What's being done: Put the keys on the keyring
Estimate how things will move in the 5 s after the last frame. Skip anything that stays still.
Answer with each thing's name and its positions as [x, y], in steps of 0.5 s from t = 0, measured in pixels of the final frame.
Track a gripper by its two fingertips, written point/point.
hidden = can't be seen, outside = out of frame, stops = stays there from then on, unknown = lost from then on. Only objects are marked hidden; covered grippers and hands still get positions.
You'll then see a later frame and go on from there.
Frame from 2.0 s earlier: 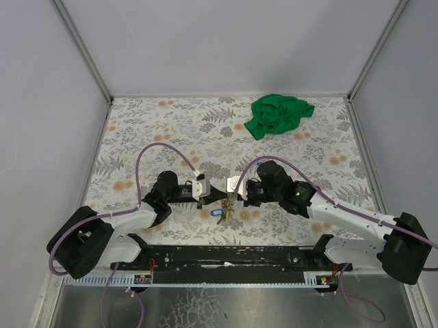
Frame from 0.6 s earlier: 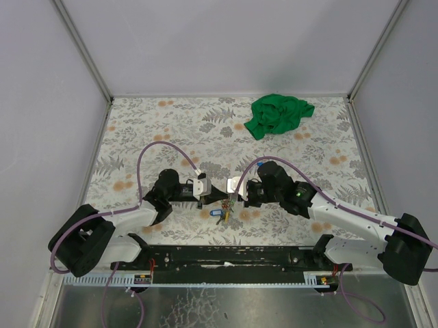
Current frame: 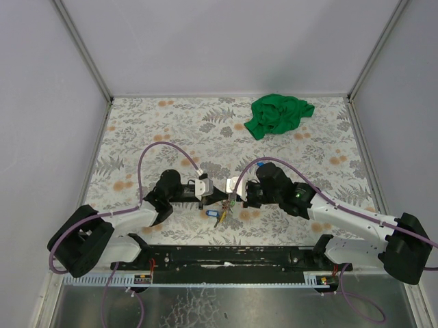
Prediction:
robot's left gripper: [230, 197]/[230, 197] [231, 197]/[231, 197] [231, 197]/[231, 198] [230, 191]/[230, 191] [224, 185]/[224, 185] stops
robot's right gripper: [235, 198]/[235, 198] [236, 197]/[236, 197] [236, 197]/[236, 197] [237, 194]/[237, 194] [260, 201]/[260, 201] [262, 201]/[262, 201] [253, 196]/[256, 193] [250, 194]/[254, 189] [250, 190]/[255, 185] [250, 195]/[253, 190] [252, 194]/[253, 193]

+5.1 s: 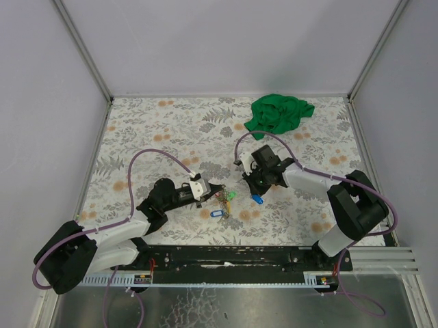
key with blue tag: [256, 197] [256, 196] [256, 194] [256, 193] [256, 193] [256, 193] [256, 193] [256, 193] [256, 193] [257, 193] [255, 184]
robot's right gripper: [252, 193]/[253, 193] [254, 186]/[254, 186] [254, 188]/[255, 187] [255, 186]/[257, 184] [254, 188]/[257, 186] [251, 184]/[254, 182] [254, 189]/[257, 187] [255, 190]/[257, 188] [255, 190]/[256, 189] [256, 190]/[256, 190] [258, 180]/[258, 180]

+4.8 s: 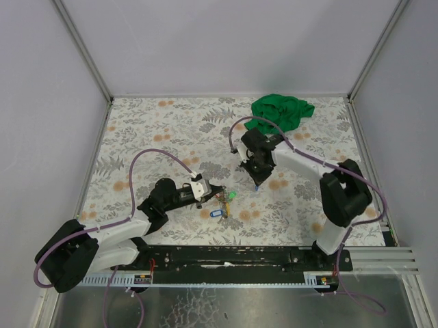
key with blue tag: [257, 187] [252, 178] [246, 182] [241, 188] [236, 195] [230, 196] hidden hidden hidden hidden hidden
robot's left gripper: [224, 189]/[224, 189] [225, 188]/[225, 188] [226, 189]/[226, 190] [229, 195]/[229, 195] stops
robot's right gripper: [258, 184]/[258, 184] [252, 175]/[252, 175] [241, 182]/[241, 182] [241, 188]/[241, 188] [237, 193]/[237, 193] [236, 195]/[236, 195] stops

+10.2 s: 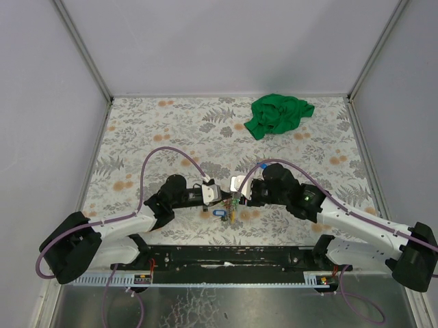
robot's left gripper: [233, 196]/[233, 196] [233, 197]/[233, 197] [233, 198]/[233, 198] [235, 198]/[235, 198] [235, 198]/[235, 198] [234, 193]/[234, 193] [232, 187]/[232, 188] [232, 186]/[233, 186] [232, 186]/[232, 186] [231, 185]/[231, 185] [230, 181]/[230, 182]
robot's right gripper: [239, 197]/[240, 188] [238, 196]/[238, 193] [238, 196]/[238, 196] [239, 197]/[239, 197] [237, 197]/[237, 197] [238, 195]/[238, 195] [237, 194]/[238, 190] [237, 193]/[239, 185] [236, 189]/[237, 183] [235, 185]/[235, 185] [234, 184]/[234, 184]

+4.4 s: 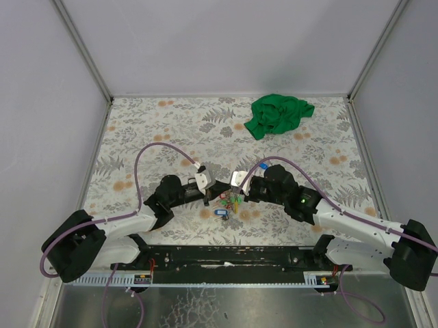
robot's left gripper: [231, 185]/[231, 186] [230, 182]/[231, 182] [226, 175]/[229, 178] [228, 175]/[231, 182] [234, 182]/[236, 186] [236, 187]/[237, 188] [237, 187]/[237, 187] [233, 179]/[233, 180] [230, 179]/[230, 179] stops

